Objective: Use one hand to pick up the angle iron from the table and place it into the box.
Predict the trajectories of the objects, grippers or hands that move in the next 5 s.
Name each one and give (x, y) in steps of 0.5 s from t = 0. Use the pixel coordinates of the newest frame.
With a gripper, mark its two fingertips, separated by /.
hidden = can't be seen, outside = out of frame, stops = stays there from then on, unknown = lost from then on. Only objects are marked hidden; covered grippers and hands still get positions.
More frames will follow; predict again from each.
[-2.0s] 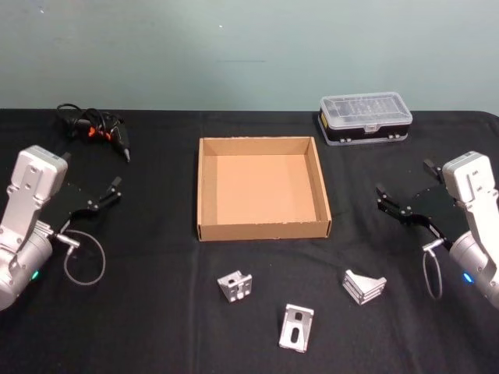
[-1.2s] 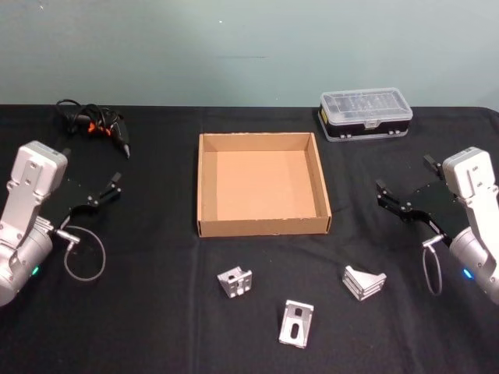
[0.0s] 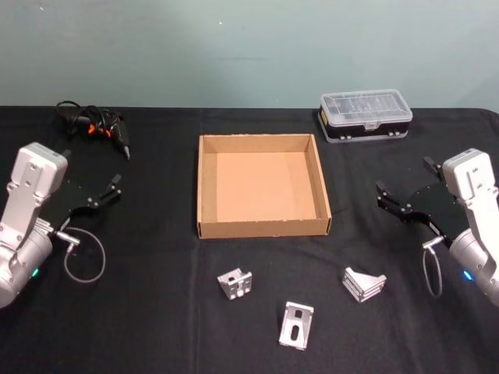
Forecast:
robot's right gripper: (381, 186)/(426, 162) (380, 187)/(423, 161) (383, 192)/(422, 156) (397, 220)/(420, 172) (416, 258)/(419, 201) (410, 297)/(401, 240) (402, 311)/(390, 256) (391, 315)/(378, 262) (388, 314)/(375, 261) (386, 311)/(373, 260) (380, 298)/(373, 267)

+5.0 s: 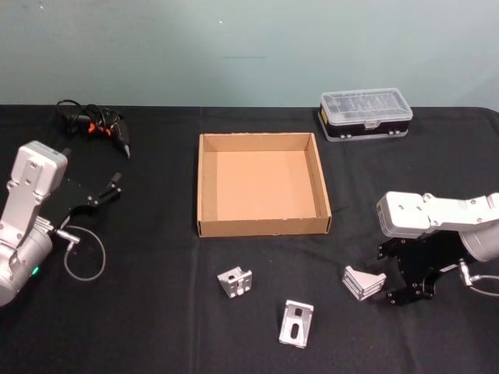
silver angle bracket: (363, 285) (362, 277) (348, 262) (303, 210) (283, 171) (282, 163) (281, 169) (285, 173) (283, 189) stops
robot's right gripper: (380, 298)/(373, 267) (379, 284)/(377, 276) (370, 275)/(368, 269) (321, 223)/(321, 217) (290, 178)/(293, 174) (289, 170)/(293, 167) (286, 181)/(290, 178) (289, 185)/(293, 183) (283, 188)/(298, 179) (283, 181)/(313, 162) (300, 181)/(333, 155)

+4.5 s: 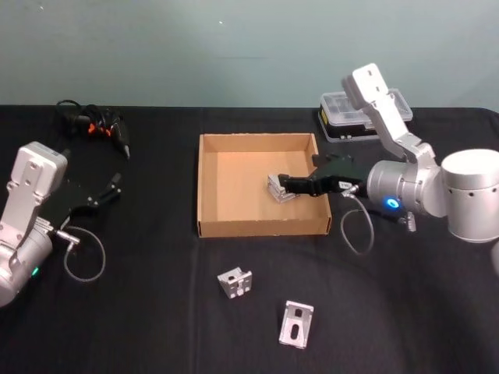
silver angle bracket: (296, 326) (296, 326) (296, 326) (296, 326) (296, 326) (296, 326) (296, 326) (297, 327) (293, 307) (282, 253) (264, 210)
robot's right gripper: (283, 181)/(313, 162) (300, 181)/(333, 155) (307, 216)/(335, 180) (302, 295)/(318, 247) (297, 319)/(312, 271) (294, 326)/(309, 279) (295, 326)/(308, 285) (298, 315)/(305, 295) (301, 309)/(302, 304) (295, 258)/(297, 254) (273, 196)/(276, 192)

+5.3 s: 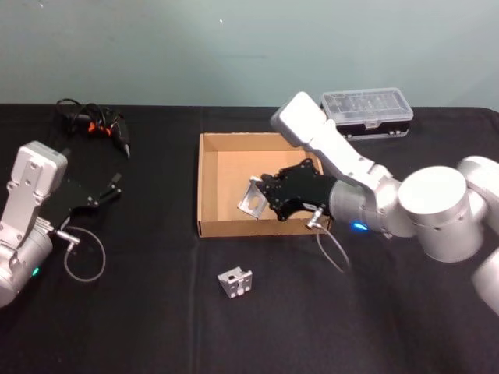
silver angle bracket: (254, 198) (246, 189) (249, 192) (251, 196) stops
robot's right gripper: (263, 186)/(265, 183) (253, 178)/(255, 174) (257, 178)/(260, 175) (256, 186)/(261, 180) (253, 185)/(272, 164) (258, 185)/(287, 147) (276, 208)/(293, 158) (278, 258)/(278, 201) (269, 296)/(261, 239) (258, 309)/(248, 254) (249, 314)/(240, 261)

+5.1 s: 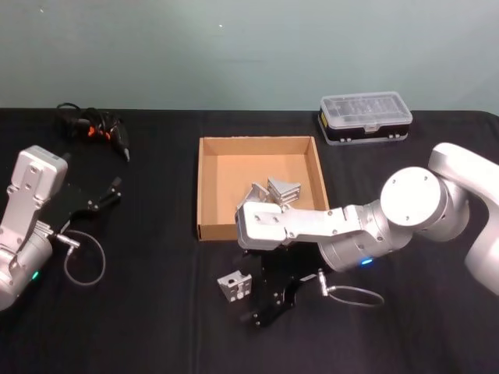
silver angle bracket: (235, 284) (235, 284) (235, 285) (239, 277) (231, 245) (242, 175) (270, 151) (289, 140) (294, 150) (295, 154) (288, 164)
robot's right gripper: (247, 314)/(239, 260) (241, 313)/(234, 262) (239, 301)/(235, 272) (240, 287)/(240, 281) (225, 260)/(226, 255) (245, 174)/(247, 170) (286, 135)/(290, 133) (286, 134)/(290, 132) (291, 145)/(294, 143) (291, 153)/(295, 151) (287, 156)/(294, 153)

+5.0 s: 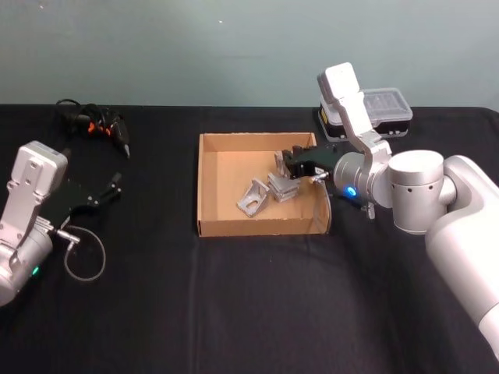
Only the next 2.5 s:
robot's right gripper: (287, 156)/(294, 153) (277, 156)/(300, 146) (278, 138)/(318, 119) (293, 138)/(335, 110) (315, 150)/(359, 121) (313, 149)/(357, 120)

